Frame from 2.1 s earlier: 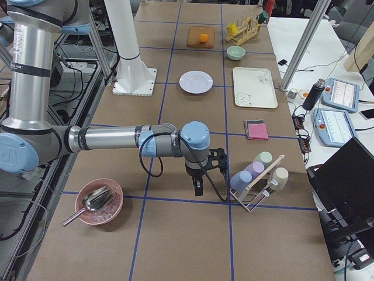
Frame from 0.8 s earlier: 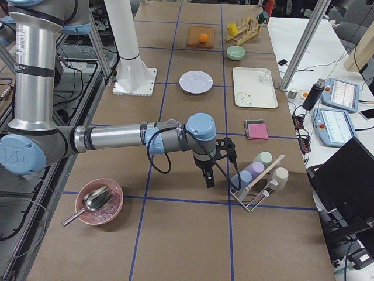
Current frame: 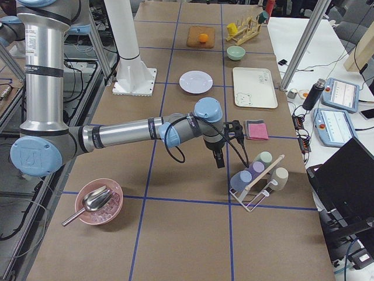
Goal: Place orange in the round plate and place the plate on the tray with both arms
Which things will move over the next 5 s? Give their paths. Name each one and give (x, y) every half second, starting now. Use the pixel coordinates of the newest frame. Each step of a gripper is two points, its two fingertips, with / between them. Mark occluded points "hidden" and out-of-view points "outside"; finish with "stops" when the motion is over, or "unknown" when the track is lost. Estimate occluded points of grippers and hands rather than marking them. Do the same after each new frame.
orange: (203, 38) (203, 38) (203, 38) (203, 38) (203, 38) (203, 38) (203, 38) (205, 39) (205, 44) (200, 59) (195, 73)
robot's left gripper: (212, 2)/(208, 6) (208, 18)/(207, 23) (204, 30)/(202, 35) (203, 34)/(201, 39) (206, 37)/(204, 42) (206, 37)/(204, 43) (206, 38)/(204, 43) (206, 38)/(204, 42) (208, 46)/(208, 51) (205, 63)/(206, 69) (199, 75)/(200, 81)
robot's right gripper: (216, 147)/(221, 165) (215, 150)/(218, 168) (213, 150)/(216, 168) (213, 150)/(216, 168) (213, 150)/(216, 168) (213, 150)/(216, 168) (213, 150)/(216, 168) (213, 150)/(216, 167) (214, 147)/(217, 164) (214, 138)/(216, 156) (214, 136)/(216, 153)

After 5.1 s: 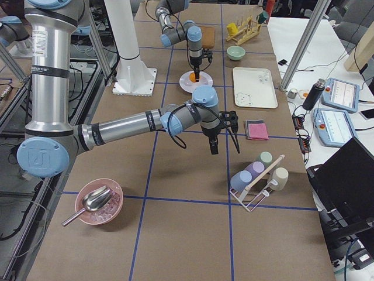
robot's left gripper: (197, 76)/(198, 83) (196, 78)/(197, 85) (201, 73)/(202, 81) (215, 48)/(213, 55) (222, 14)/(218, 20) outside outside stops
robot's right gripper: (214, 136)/(216, 153) (214, 134)/(216, 151) (214, 122)/(215, 139) (214, 104)/(210, 120) (207, 89)/(201, 104) (193, 81)/(186, 95) (184, 80)/(179, 91) (185, 81)/(180, 90) (192, 85)/(187, 93) (192, 87)/(189, 92) (193, 87)/(192, 89)

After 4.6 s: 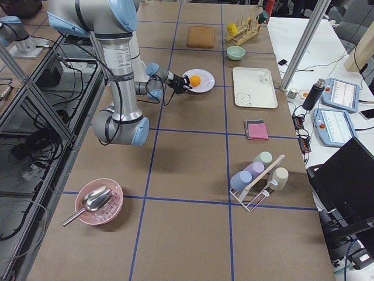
orange: (195, 81) (199, 79) (208, 71) (228, 72) (249, 75) (253, 78) stops
white round plate: (198, 81) (200, 79) (205, 72) (225, 74) (246, 77) (250, 81) (253, 85) stops
robot's right gripper: (192, 88)/(190, 92) (194, 86)/(193, 88) (199, 78)/(198, 78) (215, 74)/(215, 75) (239, 81)/(238, 81) (248, 84)/(248, 85) (245, 78)/(240, 84) (237, 79)/(231, 91) (243, 90)/(241, 102) (245, 122)/(249, 137) (231, 154)/(238, 172)

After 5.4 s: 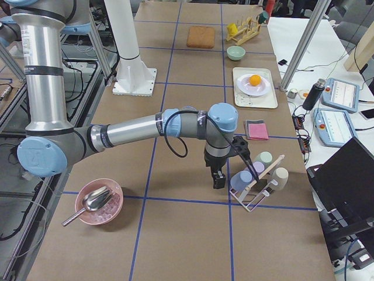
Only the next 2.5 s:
robot's right gripper: (205, 169)/(211, 189) (199, 173)/(203, 193) (202, 176)/(205, 197) stops

